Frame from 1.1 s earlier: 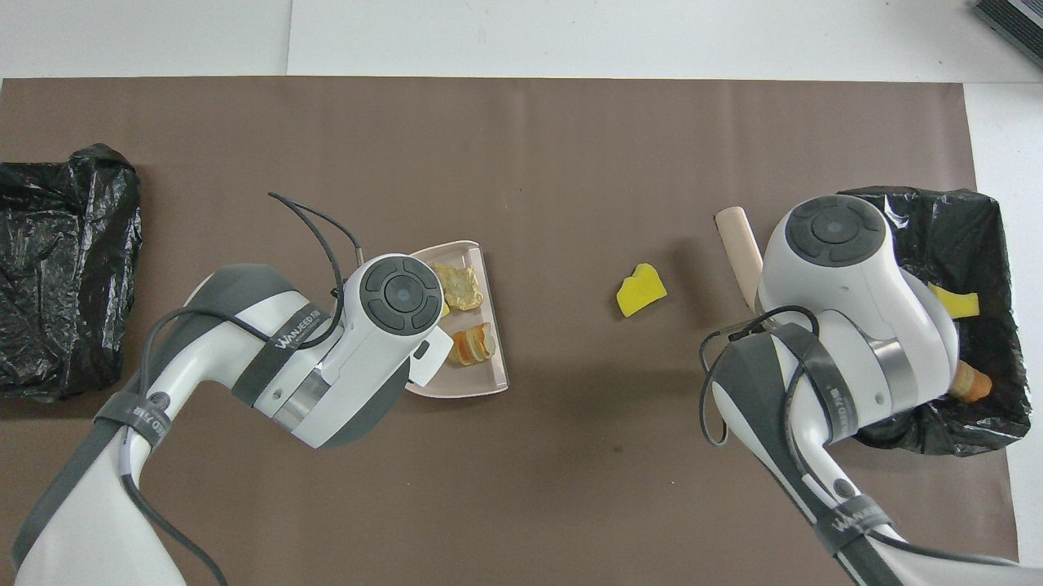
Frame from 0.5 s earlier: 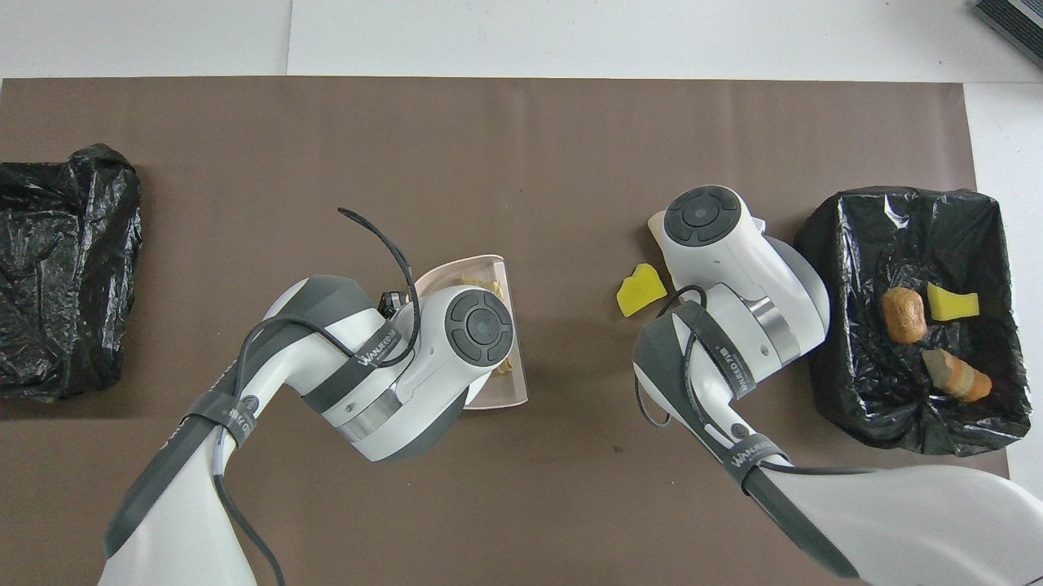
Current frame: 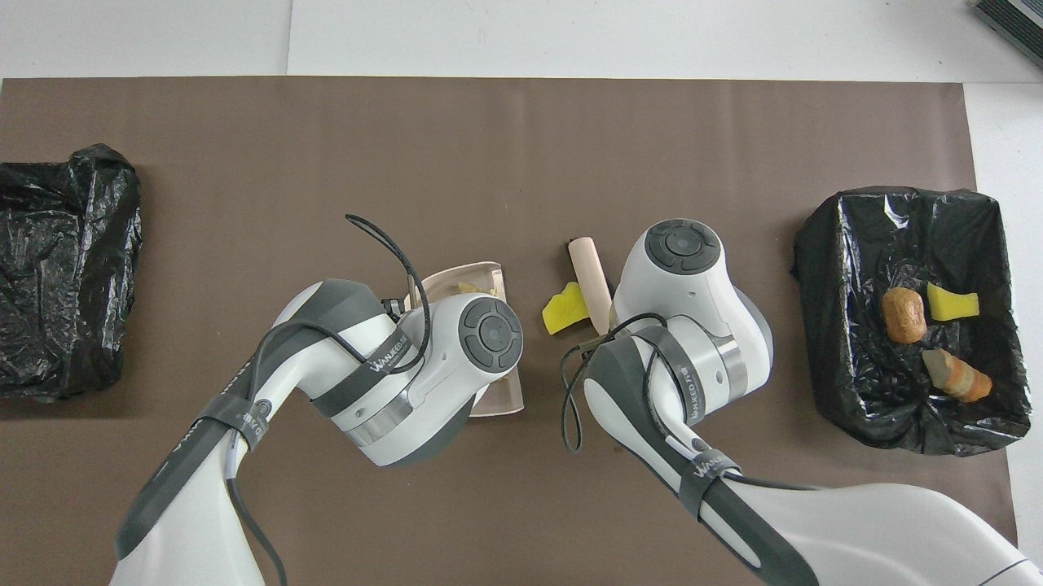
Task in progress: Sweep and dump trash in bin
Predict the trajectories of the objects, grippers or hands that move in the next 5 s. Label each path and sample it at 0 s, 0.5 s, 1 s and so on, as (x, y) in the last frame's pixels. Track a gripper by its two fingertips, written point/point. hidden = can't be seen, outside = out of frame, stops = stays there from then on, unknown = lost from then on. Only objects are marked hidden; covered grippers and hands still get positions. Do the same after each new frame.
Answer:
beige dustpan: (455, 342) (455, 342) (453, 343) (431, 329) (289, 296) (70, 256) (3, 283) (0, 277) hidden hidden hidden
beige hand brush: (606, 335) (521, 382) (533, 376) (639, 401) (586, 435) (534, 475) (544, 474) stops
yellow sponge piece: (566, 308) hidden hidden (460, 347) (327, 312) (96, 269) hidden hidden (16, 296) (18, 295) (10, 313)
yellow sponge piece: hidden hidden hidden hidden (269, 277) (37, 257) hidden hidden hidden hidden hidden
pale bread piece: (471, 304) (469, 296) (471, 298) (452, 287) (331, 254) (78, 207) hidden hidden hidden (50, 327) (52, 329)
orange striped croissant piece: hidden hidden hidden hidden (282, 337) (74, 309) hidden hidden hidden (10, 238) (52, 236)
robot's left gripper: (379, 363)/(377, 342) (379, 364)/(377, 344) (379, 364)/(376, 344) (349, 346)/(348, 325) (196, 306)/(197, 282) outside outside outside outside outside outside
robot's right gripper: (624, 368)/(609, 373) (531, 429)/(516, 432) (538, 426)/(522, 428) (651, 459)/(632, 459) (597, 493)/(577, 492) (544, 527)/(525, 527) (549, 525)/(531, 523) (554, 530)/(536, 529) (553, 523)/(531, 522) (565, 514)/(508, 511) (616, 448)/(548, 439)

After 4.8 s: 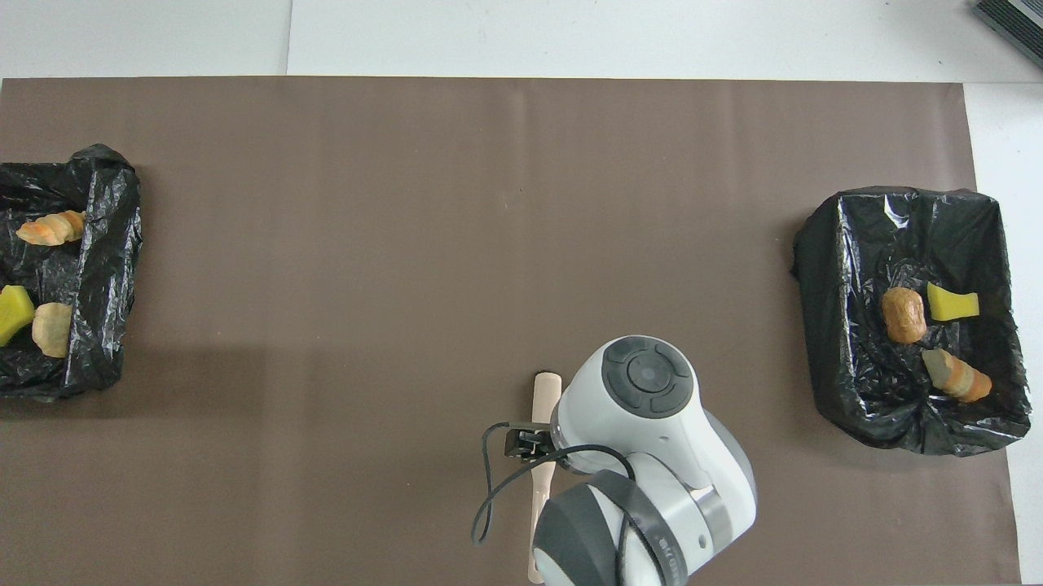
beige dustpan: hidden (0, 260) (181, 225) (332, 238) (437, 242) (490, 239) (502, 227) stops
orange striped croissant piece: (50, 228) (55, 252) hidden hidden (55, 252) stops
robot's left gripper: outside outside (72, 258)/(64, 234) (268, 275)/(253, 258) (408, 291)/(388, 283) (493, 298)/(472, 296) (514, 280)/(493, 281) (512, 283)/(488, 283) (482, 249)/(418, 256) (321, 245)/(244, 246) (135, 274)/(43, 261)
robot's right gripper: (589, 467)/(524, 459) (664, 414)/(591, 402) (854, 318)/(774, 308) (993, 304)/(905, 297) (1007, 309)/(921, 307) outside/(957, 334) outside/(968, 338) stops

